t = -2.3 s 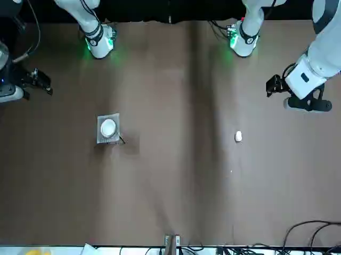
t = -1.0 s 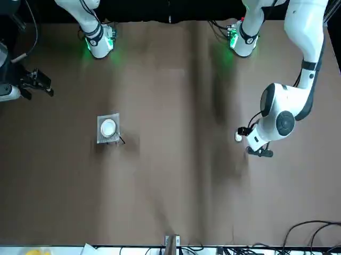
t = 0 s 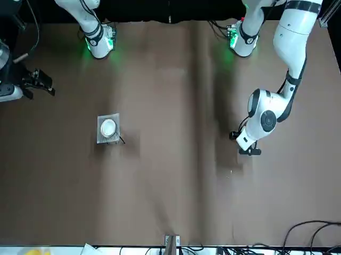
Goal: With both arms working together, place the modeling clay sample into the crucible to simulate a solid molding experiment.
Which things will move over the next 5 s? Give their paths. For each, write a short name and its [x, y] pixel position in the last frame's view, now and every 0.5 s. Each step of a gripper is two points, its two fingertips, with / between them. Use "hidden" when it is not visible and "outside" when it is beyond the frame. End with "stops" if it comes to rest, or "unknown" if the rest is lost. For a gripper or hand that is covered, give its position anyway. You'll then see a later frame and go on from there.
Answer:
white modeling clay sample: hidden hidden hidden hidden hidden [209, 120] [192, 109] [176, 99] [174, 101] [172, 104] [170, 106]
left gripper: [54, 95]/[51, 85] [54, 95]/[52, 85] [55, 96]/[52, 86] [56, 96]/[53, 86] [62, 98]/[59, 88] [81, 103]/[80, 95] [93, 115]/[91, 108] [103, 125]/[102, 121] [105, 126]/[104, 122] [107, 126]/[106, 122] [111, 126]/[110, 122]
right gripper: [232, 139]/[232, 133] [234, 138]/[234, 133] [236, 138]/[236, 133] [234, 138]/[234, 134] [225, 137]/[225, 132] [206, 127]/[206, 122] [189, 117]/[188, 112] [174, 107]/[172, 102] [172, 110]/[170, 105] [171, 113]/[169, 108] [170, 115]/[167, 110]

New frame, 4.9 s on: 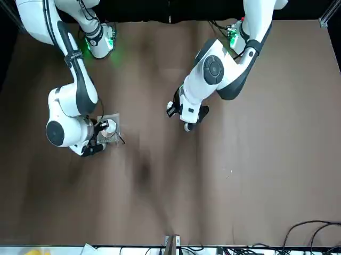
white modeling clay sample: [170, 106] [169, 106] [167, 107] [164, 106] [161, 107] [159, 108] [159, 108] [158, 109] [158, 111] [156, 113] [151, 117]
small white crucible: [110, 126] [121, 124] [142, 114] [153, 111] [158, 110] [159, 111] [159, 111] [159, 112] [159, 112] [157, 114] [151, 117]
left gripper: [108, 126]/[107, 123] [118, 125]/[117, 121] [139, 116]/[139, 112] [150, 113]/[150, 109] [155, 113]/[155, 108] [157, 113]/[157, 109] [156, 113]/[156, 109] [156, 114]/[156, 109] [156, 114]/[156, 110] [154, 115]/[154, 111] [148, 118]/[147, 114]
right gripper: [170, 115]/[167, 110] [169, 116]/[166, 110] [167, 117]/[165, 111] [164, 116]/[161, 111] [161, 117]/[158, 112] [159, 119]/[156, 114] [158, 121]/[155, 115] [158, 121]/[155, 115] [159, 121]/[155, 115] [163, 123]/[159, 118] [172, 127]/[169, 122]

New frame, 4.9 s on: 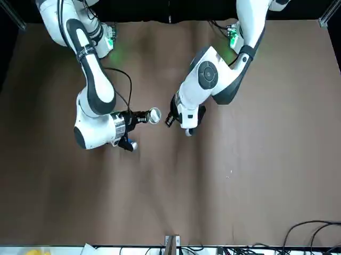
white modeling clay sample: [154, 115] [133, 125] [116, 127] [110, 125] [109, 125] [110, 125] [111, 126] [109, 127] [108, 126] [107, 128] [106, 128]
small white crucible: [154, 116] [133, 126] [116, 128] [109, 126] [109, 126] [109, 126] [109, 127] [108, 127] stops
left gripper: [150, 117]/[150, 113] [130, 127]/[129, 124] [112, 129]/[112, 126] [106, 128]/[105, 124] [105, 128]/[104, 125] [106, 128]/[105, 125] [107, 128]/[106, 125] [105, 129]/[104, 126] [104, 127]/[103, 124] [104, 126]/[102, 122] [97, 123]/[94, 118]
right gripper: [169, 126]/[166, 122] [193, 130]/[191, 125] [231, 130]/[230, 123] [260, 120]/[259, 111] [271, 117]/[270, 107] [284, 113]/[283, 103] [297, 101]/[297, 90] [300, 84]/[302, 72] [284, 96]/[283, 84] [267, 96]/[265, 84] [265, 96]/[264, 84]

